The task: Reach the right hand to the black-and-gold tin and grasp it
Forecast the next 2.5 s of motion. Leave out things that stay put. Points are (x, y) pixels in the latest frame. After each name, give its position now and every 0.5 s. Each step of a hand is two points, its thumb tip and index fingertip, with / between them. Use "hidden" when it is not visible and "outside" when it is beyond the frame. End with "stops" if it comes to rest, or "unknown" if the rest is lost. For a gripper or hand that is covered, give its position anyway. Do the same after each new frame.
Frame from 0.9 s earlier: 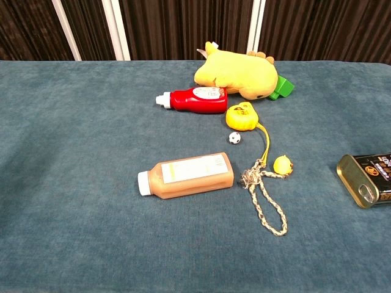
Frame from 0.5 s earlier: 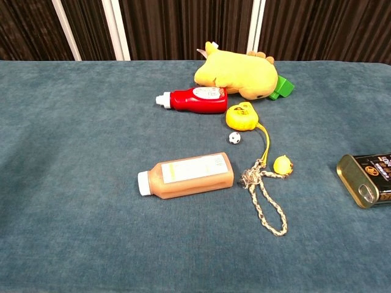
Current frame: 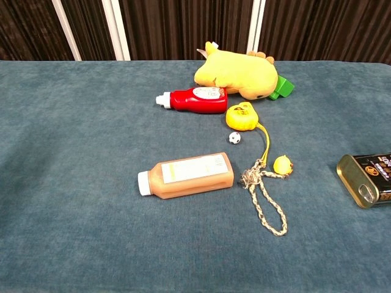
black-and-gold tin: (376, 179) (376, 179) (376, 179) (376, 179) (373, 178) (365, 149)
right black robot hand: outside outside outside (390, 196)/(353, 145) (390, 201)/(351, 155) (388, 175)/(343, 128)

